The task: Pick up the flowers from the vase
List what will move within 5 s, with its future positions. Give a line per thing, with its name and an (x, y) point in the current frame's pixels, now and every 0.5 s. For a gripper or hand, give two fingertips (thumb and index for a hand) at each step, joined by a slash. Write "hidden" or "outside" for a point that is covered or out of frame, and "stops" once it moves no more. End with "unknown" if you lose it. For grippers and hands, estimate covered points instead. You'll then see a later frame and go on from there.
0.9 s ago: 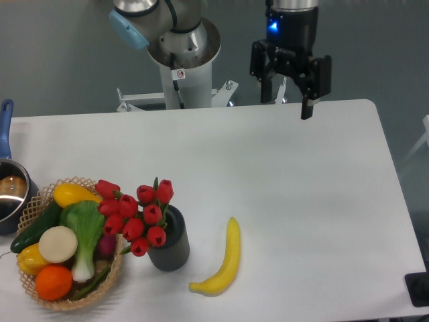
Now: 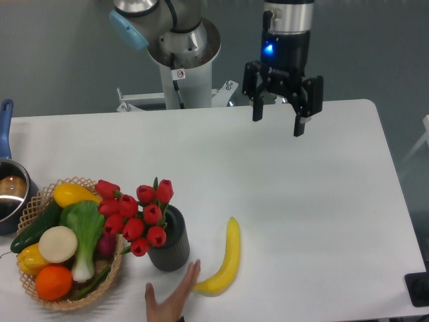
red tulip bouquet: (137, 217) (131, 212) (131, 212) (131, 212) (131, 212) (131, 212) (131, 212) (131, 212) (129, 211) (126, 210) (125, 207)
human hand: (149, 284)/(198, 262) (133, 290)/(174, 263) outside outside outside outside outside outside outside outside outside
gripper: (295, 135)/(258, 120) (286, 141)/(247, 128) (261, 148)/(224, 133) (216, 163)/(183, 141) (187, 194)/(157, 165) (177, 209)/(150, 179) (172, 214)/(145, 183) (161, 220)/(136, 188) (155, 225)/(131, 191) (145, 227)/(125, 197) (138, 224)/(126, 205)

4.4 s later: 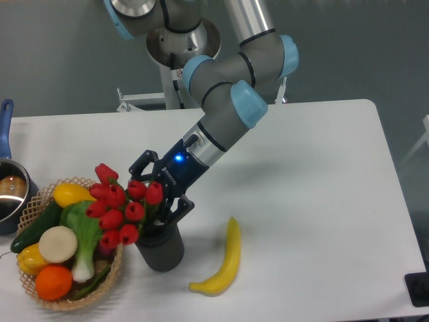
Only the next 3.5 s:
red tulip bouquet: (126, 210) (125, 207) (124, 205) (123, 199) (124, 178) (129, 157) (160, 145) (200, 146)
gripper: (147, 228)/(126, 195) (139, 225)/(126, 205) (138, 226)/(126, 209) (141, 214)/(126, 196) (135, 194)/(118, 175) (137, 178)/(115, 157) (181, 167)/(155, 147) (223, 171)/(197, 153)

